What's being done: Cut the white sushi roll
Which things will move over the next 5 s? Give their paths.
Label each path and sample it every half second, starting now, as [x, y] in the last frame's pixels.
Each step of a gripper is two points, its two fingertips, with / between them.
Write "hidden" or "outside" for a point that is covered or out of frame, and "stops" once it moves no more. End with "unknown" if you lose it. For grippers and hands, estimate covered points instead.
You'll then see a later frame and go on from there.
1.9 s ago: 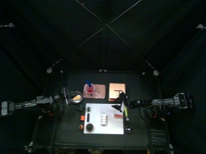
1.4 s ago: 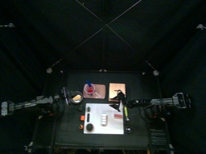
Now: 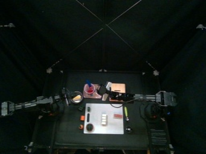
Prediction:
red plastic knife: [90, 89] [90, 89] [90, 89] [90, 89] [90, 89] [95, 88] [101, 87] [105, 95] [106, 100] [106, 102] [106, 103]
robot's left gripper: [79, 94]/[79, 94] [79, 94]/[79, 95] [79, 95]/[79, 95] [79, 95]/[79, 95] [78, 95]/[78, 95] [78, 94]/[78, 94] [78, 93]/[78, 93] [81, 93]/[81, 93] [90, 96]/[90, 104] [99, 102]/[99, 110] [100, 102]/[100, 109]
robot's right gripper: [97, 90]/[99, 84] [96, 93]/[96, 86] [91, 91]/[92, 84] [91, 91]/[91, 86] [91, 89]/[91, 87] [95, 84]/[95, 83] [102, 85]/[102, 84] [107, 94]/[108, 93] [110, 101]/[110, 100] [110, 103]/[110, 102] [111, 104]/[111, 103]

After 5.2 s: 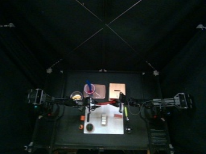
red plastic knife: [106, 103] [107, 106] [105, 110] [104, 113] [106, 115] [107, 116] [106, 117] [104, 118] [103, 117] [105, 117] [106, 119]
robot's left gripper: [100, 103]/[100, 109] [100, 106]/[100, 107] [99, 109]/[98, 110] [99, 112]/[99, 113] [100, 116]/[100, 117] [100, 118]/[100, 119] [100, 119]/[100, 119] [99, 118]/[98, 119] [98, 118]/[98, 118] [98, 117]/[98, 117] [98, 121]/[98, 122]
robot's right gripper: [111, 104]/[111, 103] [112, 107]/[112, 107] [113, 114]/[113, 113] [112, 115]/[112, 115] [114, 118]/[114, 117] [114, 119]/[114, 118] [114, 119]/[114, 118] [111, 120]/[111, 120] [110, 119]/[110, 118] [111, 119]/[111, 118] [113, 122]/[113, 122]

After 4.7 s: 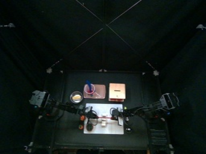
robot's right gripper: [112, 120]/[112, 119] [114, 122]/[114, 122] [115, 123]/[115, 122] [115, 123]/[115, 123] [115, 123]/[115, 123] [114, 122]/[114, 122] [113, 122]/[113, 120] [112, 122]/[112, 120] [112, 121]/[111, 119] [113, 124]/[113, 122] [114, 125]/[114, 123]

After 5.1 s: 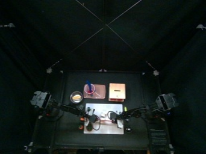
red plastic knife: [106, 121] [105, 121] [105, 120] [106, 118] [106, 119] [108, 119] [110, 122] [115, 126] [115, 126] [114, 128] [115, 129]
robot's left gripper: [97, 122]/[97, 123] [97, 122]/[97, 123] [97, 122]/[97, 123] [97, 119]/[97, 120] [101, 115]/[98, 121] [100, 113]/[98, 121] [99, 113]/[96, 121] [99, 113]/[96, 121] [99, 113]/[96, 121] [99, 113]/[96, 121] [97, 111]/[95, 119]
robot's right gripper: [114, 125]/[114, 123] [114, 125]/[114, 123] [113, 126]/[113, 124] [113, 123]/[113, 121] [114, 121]/[114, 120] [115, 121]/[115, 119] [118, 121]/[118, 120] [124, 125]/[124, 124] [124, 125]/[126, 122] [126, 126]/[127, 122] [120, 118]/[120, 112]

